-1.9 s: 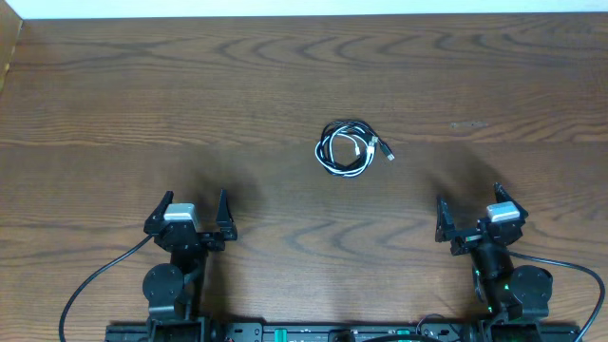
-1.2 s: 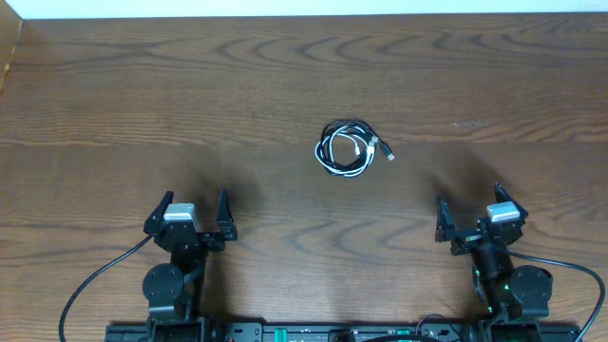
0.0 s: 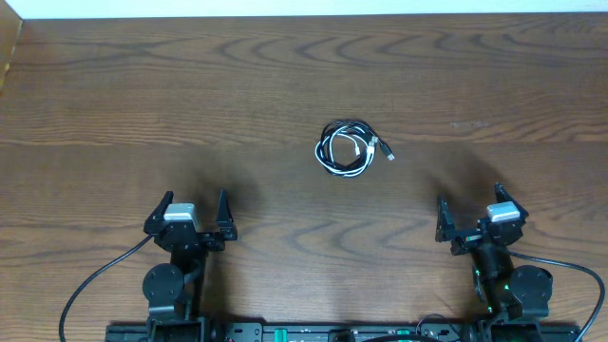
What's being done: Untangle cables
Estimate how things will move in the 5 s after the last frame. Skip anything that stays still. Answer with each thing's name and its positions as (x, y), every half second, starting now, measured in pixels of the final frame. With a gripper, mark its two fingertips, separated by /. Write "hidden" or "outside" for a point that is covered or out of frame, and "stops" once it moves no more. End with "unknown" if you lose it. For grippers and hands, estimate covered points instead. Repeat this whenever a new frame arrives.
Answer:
robot's left gripper: (173, 193)/(223, 192) (173, 193)/(223, 192) (177, 191)/(227, 192) (186, 187)/(235, 192) (198, 148)/(246, 158) (225, 122)/(270, 130) (251, 112)/(292, 118) (293, 124)/(323, 127) (313, 128)/(335, 130) (327, 138)/(341, 139) (335, 136)/(336, 136)
robot's right gripper: (440, 196)/(493, 186) (444, 193)/(498, 185) (447, 192)/(501, 185) (443, 176)/(497, 165) (422, 133)/(470, 114) (403, 114)/(439, 100) (392, 110)/(425, 100) (402, 119)/(431, 116) (406, 121)/(434, 117) (408, 120)/(436, 116) (409, 118)/(439, 115)

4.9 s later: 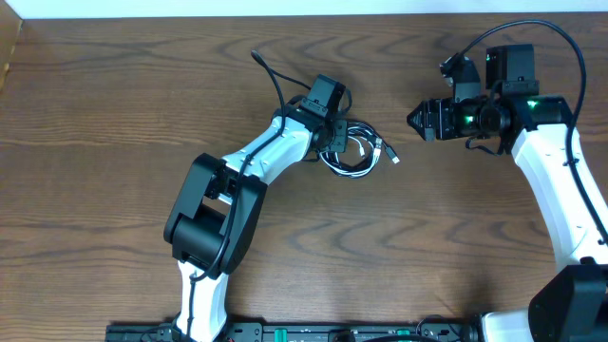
white cable: (351, 152) (340, 113) (346, 126) (345, 124) (345, 121) (345, 119) (342, 121) (341, 122) (343, 123) (361, 116) (382, 108)
long black cable: (353, 148) (341, 107) (347, 115) (346, 112) (345, 110) (345, 107) (343, 109) (342, 109) (344, 110) (353, 114) (366, 115)
short black cable: (357, 148) (343, 109) (348, 118) (347, 116) (347, 114) (347, 112) (344, 114) (343, 114) (345, 115) (362, 112) (383, 106)
robot's left gripper: (333, 138)/(335, 138) (349, 96)/(350, 96) (344, 93)/(346, 93) (337, 81)/(339, 81) (333, 79)/(334, 79) (340, 81)/(342, 81) (340, 82)/(342, 82) (342, 83)/(343, 83) (341, 86)/(343, 86) (318, 108)/(319, 108) (304, 132)/(305, 132)
robot's right gripper: (409, 119)/(439, 115) (409, 111)/(437, 110) (396, 106)/(419, 106) (375, 108)/(398, 112) (364, 104)/(387, 115) (363, 97)/(386, 108) (353, 101)/(373, 110) (342, 100)/(360, 108) (336, 110)/(343, 113) (361, 106)/(361, 106) (406, 71)/(406, 71)

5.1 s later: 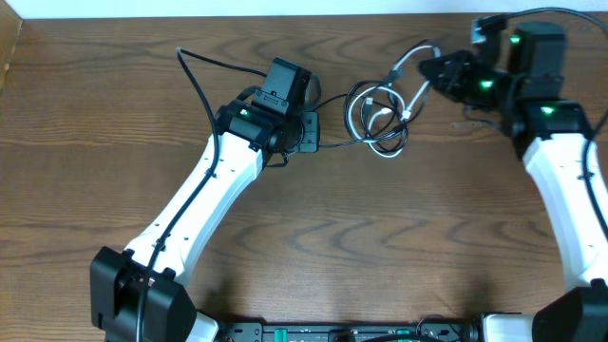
white cable: (389, 105) (412, 127) (416, 135) (409, 136) (415, 145) (423, 155) (428, 164) (428, 164) (426, 163) (422, 159) (418, 155)
long black cable: (371, 114) (386, 130) (384, 130) (374, 122) (370, 134) (367, 150) (368, 159) (369, 159) (370, 156) (374, 150) (378, 143)
short black cable: (390, 103) (415, 126) (419, 134) (413, 133) (412, 140) (411, 148) (415, 153) (416, 154) (415, 152) (413, 147) (412, 143)
robot's left gripper: (304, 133)/(305, 133) (293, 138)/(295, 138) (279, 133)/(281, 133) (270, 82)/(272, 82) (243, 37)/(245, 37) (302, 66)/(304, 66) (339, 117)/(348, 118) (362, 150)/(375, 152) (360, 163)/(372, 165) (365, 164)/(366, 164) (357, 130)/(359, 130)
robot's right gripper: (424, 65)/(424, 65) (481, 99)/(481, 99) (499, 136)/(499, 136) (472, 146)/(472, 146) (465, 157)/(465, 157) (434, 144)/(457, 154) (443, 123)/(483, 134) (448, 124)/(488, 135) stops

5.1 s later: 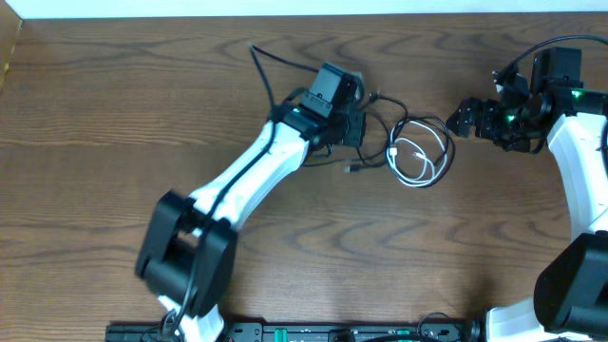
white cable: (417, 155) (395, 173) (389, 176) (375, 166) (367, 161) (367, 162) (365, 161) (367, 162) (370, 162) (376, 165) (377, 165)
long black cable: (378, 143) (358, 162) (351, 164) (344, 153) (340, 148) (340, 149) (340, 148) (350, 152) (359, 156) (363, 164) (364, 165)
short black cable: (411, 143) (391, 161) (385, 163) (376, 156) (371, 153) (371, 154) (367, 146) (381, 137) (394, 127) (404, 139) (409, 145)
robot's left gripper: (357, 123)/(359, 123) (333, 152)/(335, 152) (329, 152)/(330, 152) (311, 119)/(313, 119) (314, 116)/(316, 116) (315, 114)/(316, 114) (309, 115)/(311, 115) (299, 118)/(300, 118) (299, 124)/(301, 123) (288, 123)/(310, 122) (292, 129)/(325, 127)
robot's right gripper: (449, 123)/(489, 134) (449, 123)/(489, 134) (437, 119)/(475, 127) (386, 116)/(404, 119) (365, 110)/(381, 114) (344, 121)/(357, 125) (349, 109)/(349, 109) (421, 63)/(421, 63) (447, 65)/(447, 65) (474, 94)/(474, 94) (482, 101)/(482, 101)

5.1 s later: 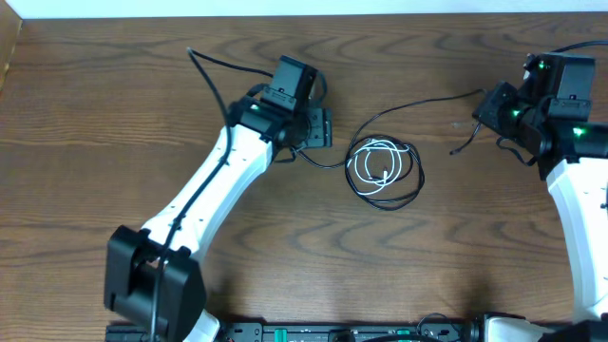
white cable: (377, 165) (381, 165) (382, 165) (381, 164) (381, 163) (369, 144) (346, 141) (333, 142) (335, 143) stops
long black cable: (365, 165) (375, 169) (377, 167) (377, 163) (377, 160) (372, 133) (375, 133) (366, 138) (364, 144) (362, 149) (361, 154)
short black cable: (409, 145) (415, 149) (416, 153) (416, 157) (416, 162) (402, 163) (365, 157) (363, 138) (358, 152) (353, 166) (350, 178)
robot's left gripper: (297, 131)/(330, 131) (335, 151)/(357, 154) (343, 161)/(358, 163) (348, 164)/(351, 165) (353, 152)/(354, 152) (366, 95)/(367, 96) (346, 28)/(348, 28) outside outside (317, 4)/(319, 4) (281, 75)/(283, 75)
robot's right gripper: (484, 103)/(484, 103) (496, 110)/(496, 110) (496, 113)/(496, 113) (496, 113)/(496, 113) (489, 108)/(503, 118) (439, 95)/(479, 109) (415, 101)/(454, 110) (406, 104)/(444, 110) (363, 102)/(394, 90) (343, 124)/(370, 113) (339, 140)/(366, 130)

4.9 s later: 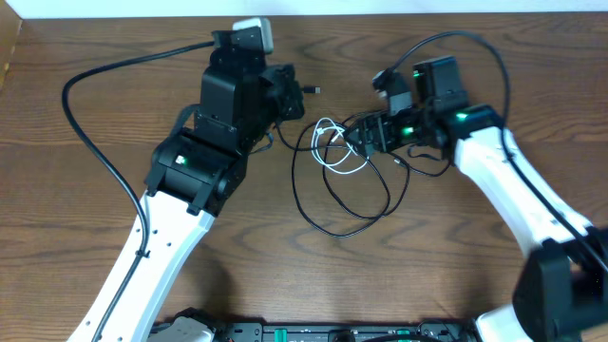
white cable: (338, 145) (338, 145) (342, 143) (377, 85) (440, 75) (503, 65) (597, 52) (593, 78) stops
robot's left gripper: (288, 68)/(290, 68) (275, 93)/(277, 92) (281, 105)/(286, 104) (273, 106)/(295, 102) (272, 106)/(295, 102) (272, 107)/(295, 102) (273, 105)/(296, 100) (273, 104)/(296, 99) (273, 104)/(296, 99) (269, 111)/(294, 107) (237, 110)/(260, 103)
robot's right gripper: (344, 136)/(374, 125) (340, 138)/(348, 135) (350, 124)/(350, 124) (396, 34)/(396, 34) outside outside outside (606, 44)/outside outside (501, 58)/(537, 70) (384, 115)/(413, 105)

